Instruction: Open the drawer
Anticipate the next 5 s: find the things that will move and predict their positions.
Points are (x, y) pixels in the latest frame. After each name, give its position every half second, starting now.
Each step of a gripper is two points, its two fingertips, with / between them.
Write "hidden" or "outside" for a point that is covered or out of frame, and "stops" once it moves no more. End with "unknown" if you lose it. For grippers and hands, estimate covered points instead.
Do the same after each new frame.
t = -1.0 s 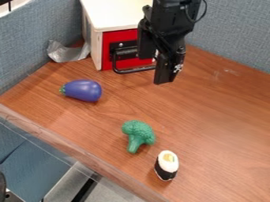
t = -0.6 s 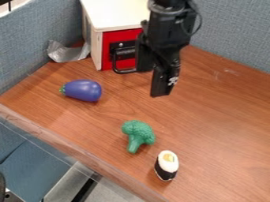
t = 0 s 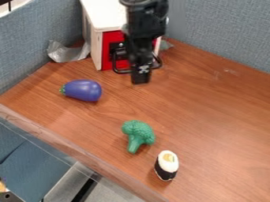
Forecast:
red-fronted wooden drawer: (128, 44) (128, 44) (128, 44) (128, 44) (128, 44) (129, 46) (131, 48) (132, 50) (135, 53) (139, 59) (140, 61)
black robot gripper: (137, 62)/(140, 82) (135, 63)/(140, 84) (141, 59)/(149, 81) (141, 59)/(150, 81) (136, 61)/(145, 83) (137, 67)/(147, 85) (142, 74)/(153, 87) (147, 81)/(159, 90) (154, 90)/(167, 96) (161, 100)/(175, 106) (164, 103)/(179, 109)

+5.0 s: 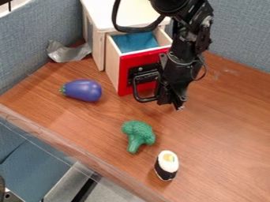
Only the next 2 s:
red-fronted wooden drawer: (140, 61) (142, 63) (144, 65) (144, 67) (143, 70)
black robot gripper: (164, 103)/(179, 109) (169, 107)/(185, 112) (174, 110)/(192, 116) (175, 114)/(192, 120) (173, 118)/(189, 124)

